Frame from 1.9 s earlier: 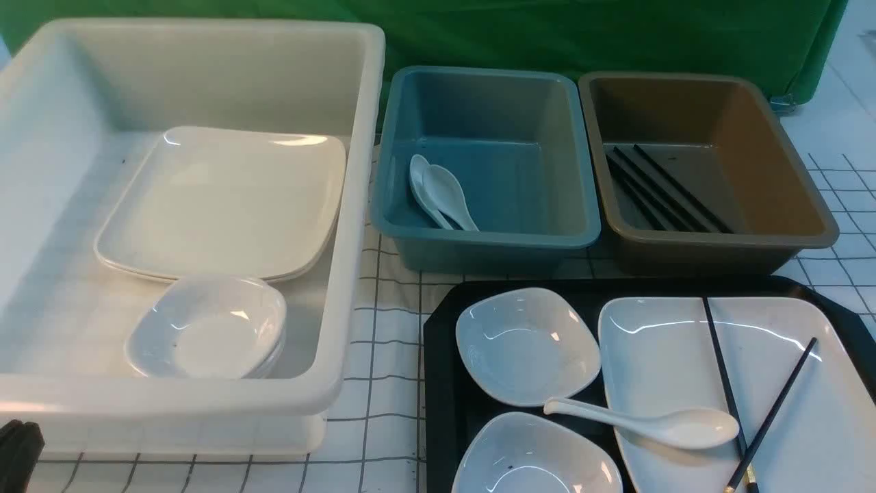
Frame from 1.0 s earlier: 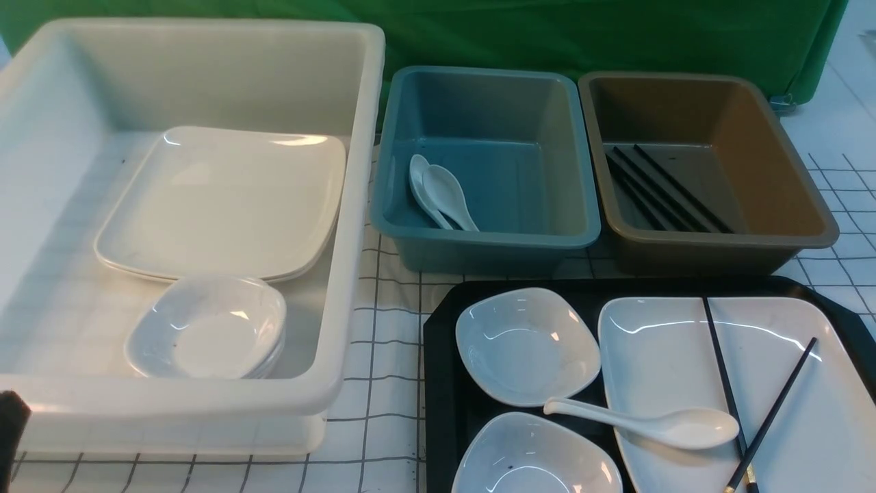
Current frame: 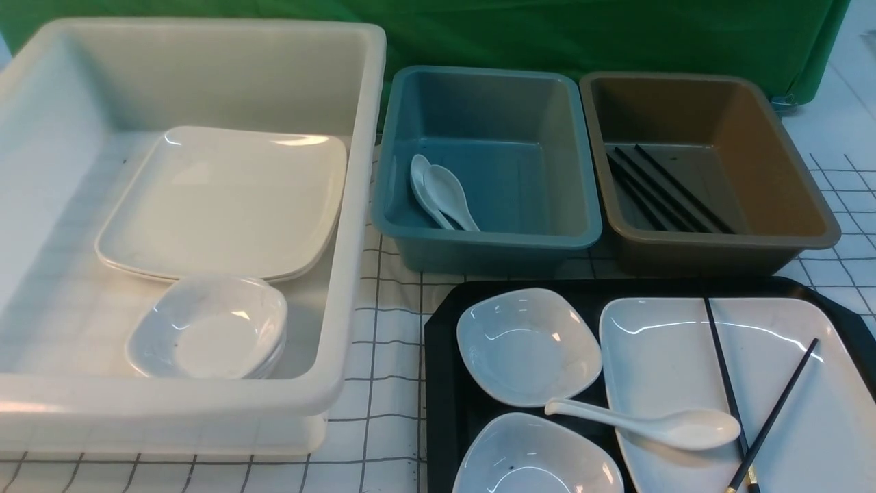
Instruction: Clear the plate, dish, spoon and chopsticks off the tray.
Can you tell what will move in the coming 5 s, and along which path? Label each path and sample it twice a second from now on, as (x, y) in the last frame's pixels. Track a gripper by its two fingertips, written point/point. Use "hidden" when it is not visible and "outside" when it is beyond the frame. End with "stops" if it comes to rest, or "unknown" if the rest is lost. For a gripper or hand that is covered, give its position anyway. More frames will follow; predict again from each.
white soup spoon: (654, 423) (654, 423) (654, 423) hidden (676, 429) (629, 245) (550, 114) (482, 185) (487, 178) stops
robot's left gripper: outside (217, 257)/(217, 257) (416, 373)/(416, 374) (442, 348)/(443, 349) (434, 340)/(435, 341) (424, 223)/(425, 223) (341, 118)/(342, 118) (334, 138)/(336, 139) (393, 257)/(394, 258) (546, 429)/(547, 430) (545, 426)/(546, 427)
robot's right gripper: outside (821, 380)/(821, 380) (612, 432)/(623, 411) (566, 430)/(580, 395) (572, 419)/(577, 408) (549, 157)/(558, 148) (526, 44)/(537, 40) (522, 115)/(562, 102) (730, 341)/(782, 325) (707, 449)/(774, 443) (732, 462)/(750, 461)

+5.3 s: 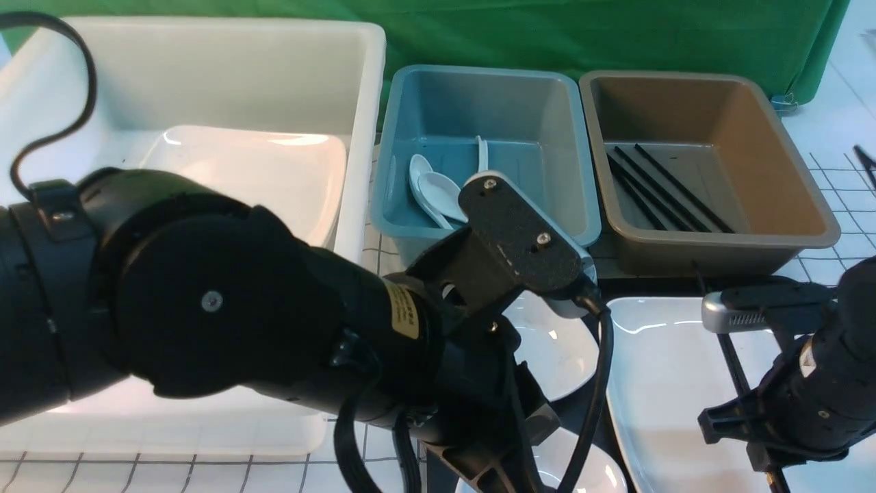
black chopstick: (740, 389) (785, 238) (766, 119) (688, 135) (675, 182) (676, 189) (676, 189) (676, 189) (676, 189) hidden hidden
black chopstick: (751, 408) (793, 260) (769, 136) (707, 155) (716, 187) (721, 190) (721, 190) (721, 190) (721, 190) hidden hidden
small white dish: (541, 475) (541, 475) (541, 475) (541, 475) (541, 475) (541, 475) (541, 475) (543, 475) (547, 475) (411, 393) (241, 291)
robot's left gripper: (548, 421)/(548, 423) (579, 332)/(580, 333) (566, 101)/(568, 101) (544, 229)/(546, 230) (487, 394)/(488, 395) (508, 458)/(520, 471) (493, 422)/(533, 468) (484, 428)/(523, 470) (502, 444)/(516, 459) (510, 354)/(513, 356) (162, 138)/(165, 138)
robot's right gripper: (757, 460)/(764, 460) (775, 380)/(782, 380) (768, 131)/(774, 132) (698, 155)/(712, 157) (762, 127)/(771, 127) (853, 274)/(853, 274) outside outside outside outside (715, 230)/(715, 230)

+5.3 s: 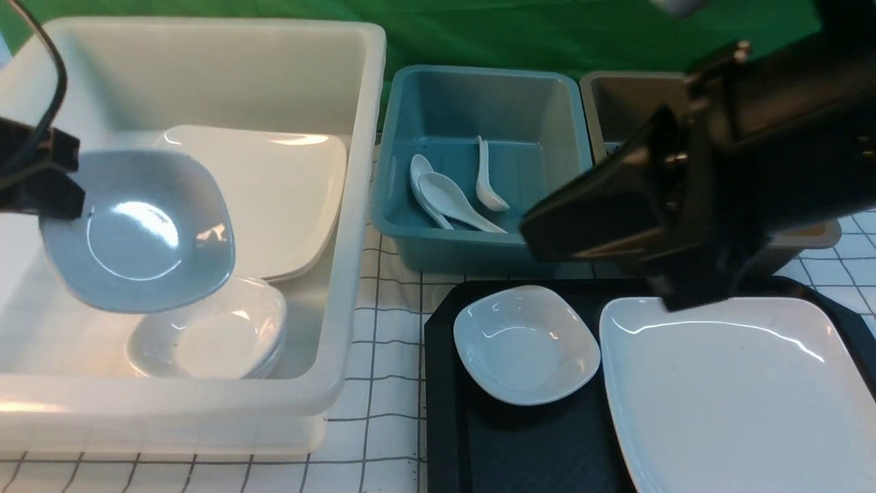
small white dish: (138, 230) (186, 310) (211, 322) stops
small white dish: (526, 345) (526, 345) (526, 345) (526, 345) (526, 345) (503, 278) (475, 194) (148, 196) (182, 297) (194, 308) (206, 318)
robot's left gripper: (70, 201)/(74, 200) (124, 282)/(148, 281) (117, 192)/(140, 193) (525, 350)/(532, 360) (538, 370)/(563, 431) (547, 386)/(551, 394) (515, 206)/(517, 208) (199, 187)/(202, 188) (228, 293)/(237, 297) (242, 217)/(295, 230) (568, 260)/(573, 262)
robot's right gripper: (537, 236)/(537, 235) (401, 246)/(401, 246) (600, 219)/(601, 219) (840, 308)/(840, 308) outside outside (865, 264)/(866, 264) (571, 179)/(571, 179) (448, 135)/(449, 135) (582, 72)/(583, 71) outside

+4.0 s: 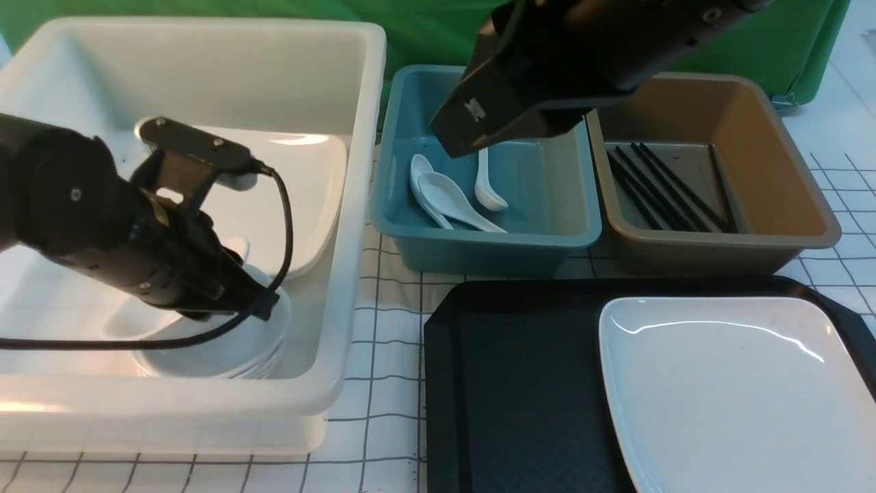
small white dish: (182, 297) (194, 308) (206, 318) hidden hidden hidden (208, 320) stops
large white square plate: (742, 404) (742, 404) (742, 404) (744, 406) (747, 408) (750, 409) (700, 320) (540, 227) (305, 129) (157, 107) (167, 160)
robot's left gripper: (228, 293)/(237, 297) (242, 217)/(295, 230) (568, 260)/(573, 262) (594, 309)/(648, 333) (600, 321)/(646, 341) (627, 326)/(642, 331) (663, 190)/(665, 191) outside outside outside (25, 142)/(27, 139)
robot's right gripper: (448, 135)/(449, 135) (582, 72)/(583, 71) outside outside outside outside outside outside (773, 85)/(773, 85) (514, 144)/(514, 144) (433, 108)/(434, 108)

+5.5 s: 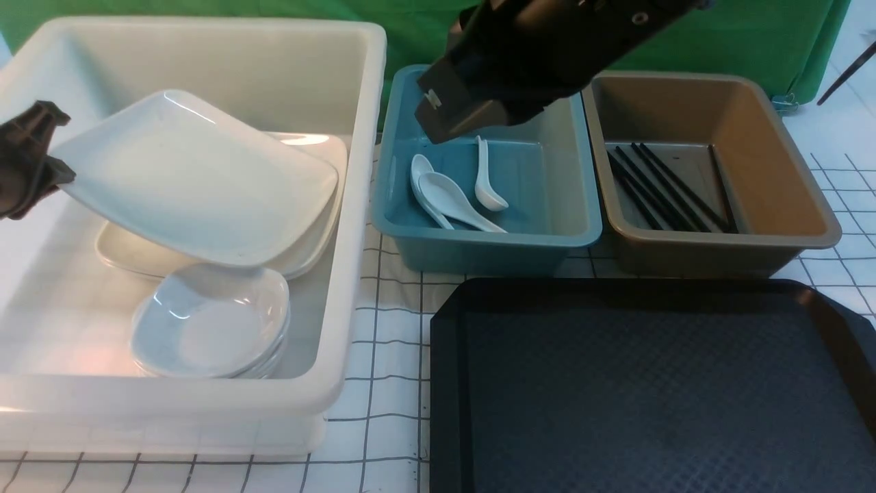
large white square plate: (194, 178) (211, 190) (221, 197) stops
robot's left gripper: (60, 175)/(63, 170) (77, 228)/(118, 192) (133, 204)/(160, 187) (311, 102)/(311, 102) (163, 253)/(163, 253) (146, 323)/(148, 324) (136, 306)/(137, 307) (105, 283)/(106, 284) outside (10, 434)/(12, 434) (10, 434)/(12, 434)
robot's right gripper: (431, 126)/(432, 125) (426, 130)/(427, 130) (422, 123)/(423, 123) outside outside outside outside outside outside outside outside

